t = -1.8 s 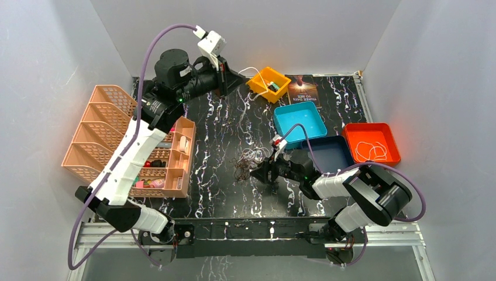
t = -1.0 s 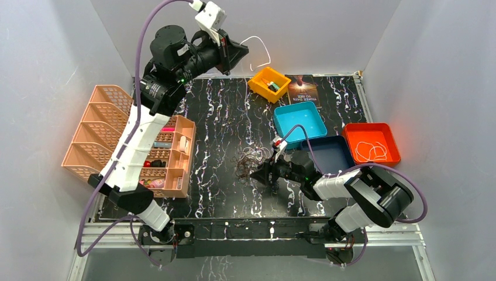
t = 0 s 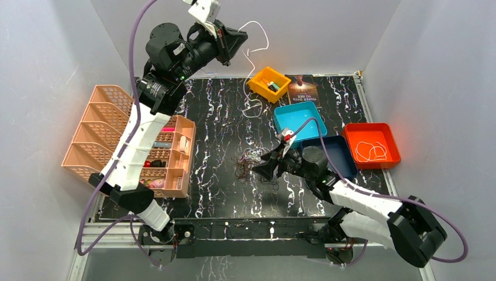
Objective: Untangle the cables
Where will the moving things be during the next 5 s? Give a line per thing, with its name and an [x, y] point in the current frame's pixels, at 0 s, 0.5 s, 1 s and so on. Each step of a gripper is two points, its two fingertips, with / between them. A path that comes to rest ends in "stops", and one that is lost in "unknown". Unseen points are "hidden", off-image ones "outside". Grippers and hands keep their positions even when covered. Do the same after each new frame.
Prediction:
white cable: [254, 73] [256, 80] [254, 81] [254, 79] [255, 79] [252, 81] [254, 81] [254, 80] [257, 87] [270, 103] [293, 124]
robot's left gripper: [247, 33]/[247, 33] [250, 44]/[250, 44] [250, 47]/[250, 47] [249, 47]/[249, 47] [249, 47]/[249, 47] [249, 47]/[249, 47] [250, 47]/[250, 47] [250, 47]/[250, 47] [248, 60]/[248, 60] [245, 90]/[253, 94] [239, 99]/[254, 106]
robot's right gripper: [253, 167]/[261, 157] [261, 152]/[272, 141] [254, 130]/[266, 115] [245, 121]/[256, 104] [247, 120]/[257, 104] [251, 127]/[260, 110] [246, 125]/[257, 106] [244, 115]/[253, 100] [255, 103]/[255, 103] [273, 107]/[273, 107] [294, 104]/[294, 104]

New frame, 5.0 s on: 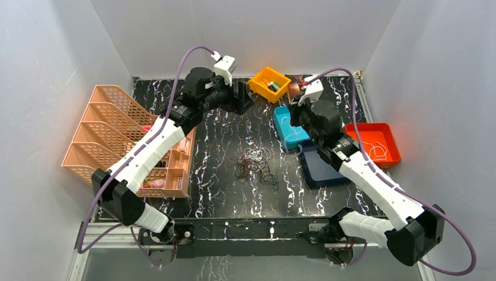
white cable: [293, 124] [294, 124] [294, 123] [308, 127] [333, 135] [358, 144] [361, 144] [358, 140] [357, 139] [352, 138] [339, 136]
white cable: [371, 151] [371, 151] [371, 151] [371, 151] [371, 151] [371, 151] [371, 151] [371, 151] [370, 151] [364, 149] [350, 145]
teal tray: [300, 124] [300, 124] [300, 124] [300, 124] [300, 124] [300, 124] [300, 124] [300, 124] [300, 124] [296, 124] [286, 124]
navy tray: [327, 161] [327, 161] [327, 161] [327, 161] [327, 161] [327, 161] [327, 161] [327, 161] [327, 161] [324, 161] [314, 163]
red tray: [371, 144] [371, 144] [371, 144] [371, 144] [371, 144] [371, 144] [371, 144] [371, 144] [370, 145] [364, 143] [349, 138]
robot's left gripper: [241, 96]/[254, 102] [238, 102]/[253, 108] [235, 112]/[250, 118] [235, 113]/[250, 120] [237, 116]/[252, 123] [242, 117]/[256, 124] [247, 119]/[260, 126] [247, 119]/[260, 126] [246, 124]/[259, 130] [244, 127]/[258, 133] [243, 127]/[257, 133]
robot's right gripper: [289, 104]/[289, 104] [296, 103]/[296, 103] [293, 104]/[293, 104] [296, 100]/[296, 100] [350, 91]/[350, 91] [384, 104]/[384, 104] [376, 117]/[381, 120] [367, 115]/[378, 124] [345, 123]/[359, 134] [329, 125]/[343, 135] [296, 125]/[311, 131]

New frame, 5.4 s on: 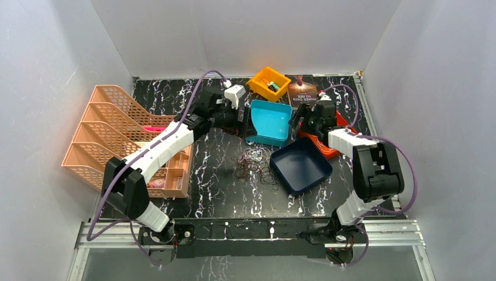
robot's right gripper: [290, 121]/[305, 127] [306, 107]/[324, 111] [308, 114]/[325, 116] [321, 122]/[325, 122] [344, 121]/[344, 121] [331, 119]/[344, 123] [314, 115]/[328, 124] [313, 115]/[321, 129] [319, 119]/[320, 120] [338, 121]/[338, 121] [319, 129]/[319, 129]

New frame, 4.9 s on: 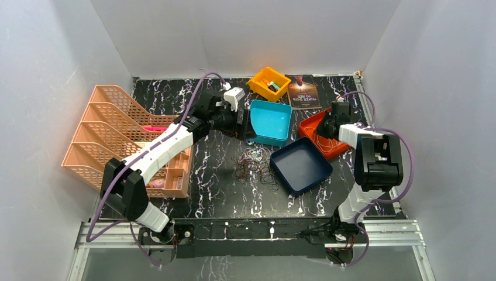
white cable: [254, 156] [254, 156] [254, 156] [254, 156] [254, 156] [254, 156] [255, 155] [251, 150] [247, 145] [245, 141] [243, 138]
robot's left gripper: [242, 130]/[256, 136] [239, 128]/[255, 134] [239, 131]/[255, 138] [242, 152]/[255, 160] [252, 151]/[257, 154] [250, 155]/[257, 159] [251, 157]/[253, 158] [252, 140]/[252, 140] [249, 127]/[249, 127] [245, 119]/[245, 119] [245, 118]/[245, 118]
robot's right gripper: [316, 131]/[316, 131] [320, 118]/[329, 123] [313, 121]/[324, 125] [290, 141]/[299, 142] [288, 141]/[297, 141] [288, 140]/[297, 141] [288, 140]/[297, 141] [286, 140]/[296, 139] [259, 142]/[269, 132] [237, 140]/[246, 123] [228, 135]/[235, 120]

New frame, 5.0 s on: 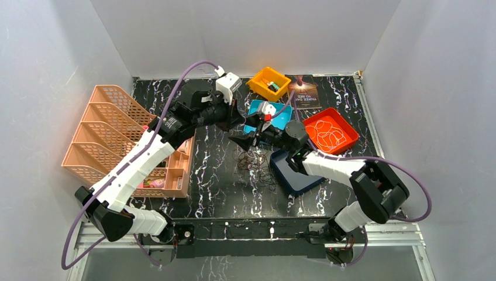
white cable: [243, 138] [239, 130] [226, 111] [215, 84] [227, 97] [232, 102] [237, 108] [248, 121] [253, 124] [255, 124] [264, 120]
robot's left gripper: [245, 119]/[245, 119] [239, 100]/[239, 100] [222, 67]/[222, 67] [215, 49]/[215, 49] [217, 47]/[217, 47] [220, 54]/[220, 54] [228, 62]/[228, 62] [242, 76]/[242, 76] [246, 83]/[246, 83] [245, 88]/[245, 88] [239, 86]/[249, 95]
robot's right gripper: [229, 136]/[237, 119] [228, 137]/[233, 128] [230, 148]/[232, 145] [232, 164]/[234, 161] [232, 160]/[238, 151] [245, 154]/[254, 140] [246, 138]/[259, 118] [231, 111]/[246, 87] [226, 102]/[236, 87] [232, 94]/[232, 94] [242, 89]/[242, 89]

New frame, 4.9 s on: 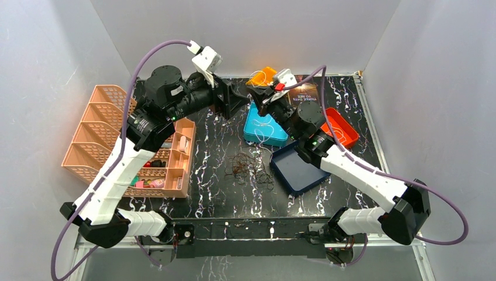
white cable: [262, 120] [281, 117] [312, 106] [325, 109] [332, 117] [326, 131] [326, 133] stops
robot's left gripper: [236, 86]/[249, 98] [235, 89]/[249, 102] [236, 93]/[251, 106] [237, 96]/[252, 108] [237, 99]/[252, 111] [239, 103]/[253, 114] [239, 107]/[253, 118] [238, 110]/[253, 121] stops
robot's right gripper: [249, 86]/[249, 86] [275, 78]/[275, 78] [309, 60]/[309, 60] [344, 57]/[344, 57] [341, 71]/[341, 71] [332, 105]/[332, 105] [330, 118]/[330, 118] [323, 124]/[330, 127] [327, 110]/[343, 117] [329, 116]/[342, 122] [329, 119]/[339, 123]

